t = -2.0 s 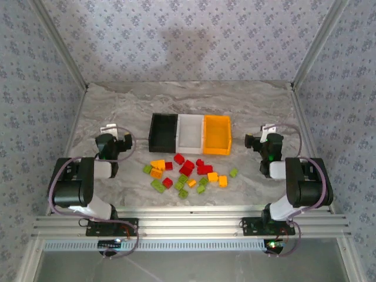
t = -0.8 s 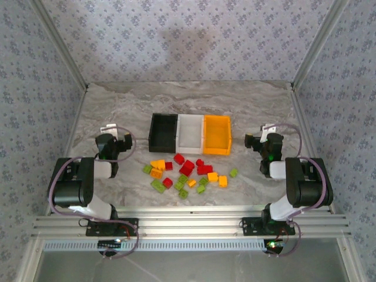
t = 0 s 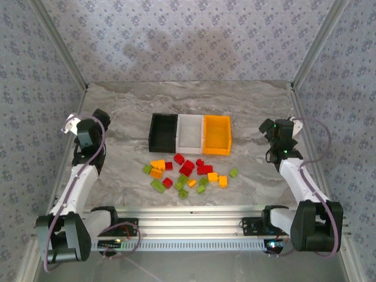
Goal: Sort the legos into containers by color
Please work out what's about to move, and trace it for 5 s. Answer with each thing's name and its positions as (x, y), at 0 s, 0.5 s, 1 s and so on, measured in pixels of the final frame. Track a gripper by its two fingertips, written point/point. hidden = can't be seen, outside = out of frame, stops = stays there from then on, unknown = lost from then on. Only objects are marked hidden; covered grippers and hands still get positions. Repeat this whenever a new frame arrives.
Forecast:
small green brick: (233, 173) (233, 173) hidden hidden hidden (214, 135) hidden hidden (210, 134) stops
robot's left gripper: (85, 130)/(98, 113) (126, 145)/(138, 132) (128, 165)/(140, 153) (128, 168)/(140, 155) (128, 165)/(141, 152) (129, 166)/(143, 155) (131, 170)/(146, 161) (148, 171)/(164, 170) (160, 176)/(174, 181) (163, 178)/(173, 181) (166, 177)/(172, 179)
robot's right gripper: (269, 124)/(285, 138) (234, 160)/(252, 168) (230, 169)/(245, 175) (231, 170)/(239, 172) (225, 155)/(230, 156) (215, 131)/(222, 133) (207, 128)/(223, 130) (206, 147)/(221, 146) (211, 148)/(227, 149) (215, 148)/(231, 149) (216, 147)/(232, 149)

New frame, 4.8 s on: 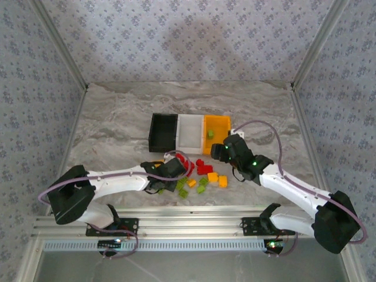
yellow brick: (223, 181) (223, 181) (223, 181) (223, 181) (223, 181) hidden hidden (170, 137) (162, 135) (160, 131) (160, 130)
robot's left gripper: (165, 178)/(172, 180) (170, 169)/(176, 171) (185, 130)/(191, 131) (187, 126)/(200, 129) (171, 145)/(192, 148) (149, 164)/(169, 163) (144, 164)/(164, 162) (134, 171)/(154, 168) (133, 177)/(152, 173) (143, 181)/(162, 181) (147, 184)/(165, 185)
robot's right gripper: (215, 147)/(232, 149) (217, 147)/(234, 150) (221, 152)/(237, 155) (225, 156)/(241, 161) (221, 170)/(237, 173) (220, 182)/(233, 182) (225, 180)/(232, 180) (185, 151)/(191, 149) (156, 133)/(169, 130) (173, 137)/(188, 135) (188, 147)/(203, 146)

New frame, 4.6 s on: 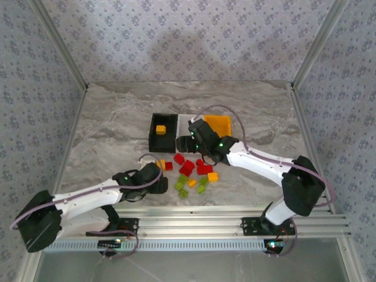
yellow square brick: (213, 177) (213, 177) (213, 177) (213, 177) (213, 177) (213, 177) hidden hidden hidden hidden (161, 136)
robot's left gripper: (145, 182)/(163, 183) (148, 185)/(163, 185) (149, 185)/(156, 186) (166, 174)/(173, 175) (210, 129)/(216, 130) (214, 122)/(229, 125) (184, 137)/(204, 141) (152, 165)/(172, 165) (137, 169)/(158, 166) (131, 176)/(152, 173) (131, 179)/(152, 176)
robot's right gripper: (180, 142)/(195, 140) (189, 147)/(204, 146) (191, 148)/(206, 146) (201, 147)/(217, 148) (220, 159)/(235, 162) (221, 162)/(236, 164) (210, 171)/(225, 171) (209, 175)/(221, 175) (205, 164)/(213, 164) (157, 131)/(165, 130) (153, 126)/(167, 124)

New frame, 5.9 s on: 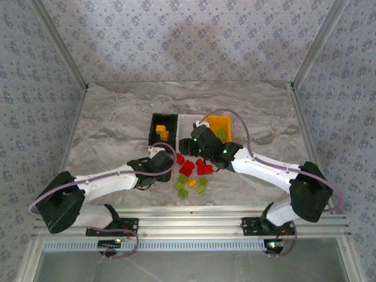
robot's left gripper: (150, 168)/(166, 170) (153, 170)/(167, 172) (157, 168)/(167, 170) (159, 133)/(168, 133) (160, 127)/(176, 125) (161, 136)/(181, 136) (147, 165)/(166, 164) (143, 168)/(163, 166) (143, 169)/(163, 167) (140, 171)/(160, 169) (139, 174)/(158, 171)
robot's right gripper: (183, 144)/(198, 143) (186, 142)/(201, 142) (193, 141)/(208, 142) (204, 146)/(218, 148) (208, 153)/(224, 155) (204, 168)/(219, 168) (195, 190)/(210, 187) (199, 189)/(209, 186) (198, 186)/(205, 184) (211, 139)/(219, 140) (209, 128)/(223, 130)

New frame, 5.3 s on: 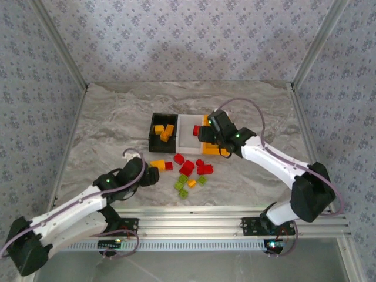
green square brick: (147, 169) hidden hidden hidden hidden hidden (211, 139) stops
robot's left gripper: (136, 174)/(154, 171) (137, 172)/(152, 170) (143, 167)/(152, 166) (150, 163)/(158, 163) (204, 133)/(211, 134) (210, 127)/(226, 129) (181, 142)/(201, 144) (152, 169)/(172, 168) (146, 169)/(166, 168) (145, 171)/(164, 169) (143, 171)/(163, 169)
robot's right gripper: (203, 132)/(218, 134) (204, 137)/(219, 139) (206, 138)/(221, 139) (212, 142)/(227, 144) (226, 158)/(241, 162) (227, 160)/(243, 164) (212, 169)/(227, 169) (199, 173)/(215, 172) (206, 179)/(221, 180) (211, 180)/(225, 181) (213, 172)/(220, 173)

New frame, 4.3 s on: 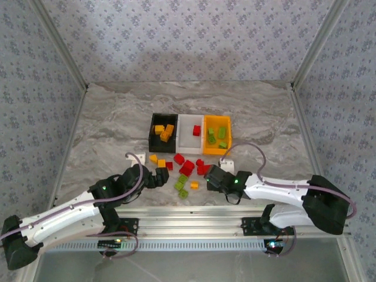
robot's left gripper: (145, 171)/(165, 169) (144, 171)/(164, 169) (143, 171)/(163, 169) (143, 172)/(163, 170) (152, 176)/(171, 178) (176, 191)/(189, 198) (178, 192)/(188, 198) (179, 192)/(184, 195) (193, 151)/(199, 153) (217, 129)/(225, 131) (205, 131)/(223, 135)
robot's right gripper: (212, 181)/(228, 182) (215, 181)/(224, 181) (211, 147)/(218, 147) (212, 128)/(224, 130) (205, 139)/(221, 140) (213, 150)/(229, 152) (218, 149)/(234, 151) (219, 150)/(235, 152) (225, 157)/(241, 160) (226, 158)/(242, 162) (219, 161)/(235, 163)

